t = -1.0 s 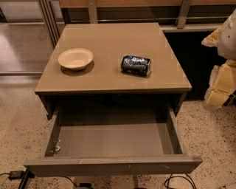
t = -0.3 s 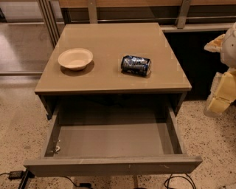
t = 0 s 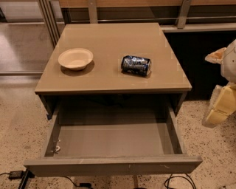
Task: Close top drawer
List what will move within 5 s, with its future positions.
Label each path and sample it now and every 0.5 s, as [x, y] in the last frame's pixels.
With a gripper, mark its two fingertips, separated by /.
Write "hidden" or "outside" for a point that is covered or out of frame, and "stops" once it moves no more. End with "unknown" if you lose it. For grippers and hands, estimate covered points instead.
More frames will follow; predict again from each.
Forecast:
robot gripper: [206, 59]/[206, 124] [194, 86]/[194, 129] [184, 117]/[185, 127] [181, 127]/[181, 134] [178, 137]/[178, 140] [177, 155]/[177, 158] [172, 170]/[172, 174] [164, 175]/[165, 179] [159, 174]/[159, 178] [156, 172]/[157, 177] [156, 172]/[157, 177]

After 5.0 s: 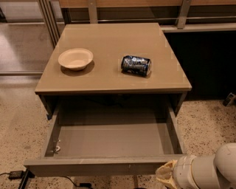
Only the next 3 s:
grey top drawer: [113, 137] [113, 135] [113, 129] [113, 119] [113, 113] [113, 112] [113, 110]
robot gripper: [156, 172]/[157, 177] [157, 166]/[158, 180] [161, 149]/[161, 188] [153, 134]/[147, 165] [146, 126]/[142, 137] [148, 121]/[142, 142] [151, 113]/[143, 152]

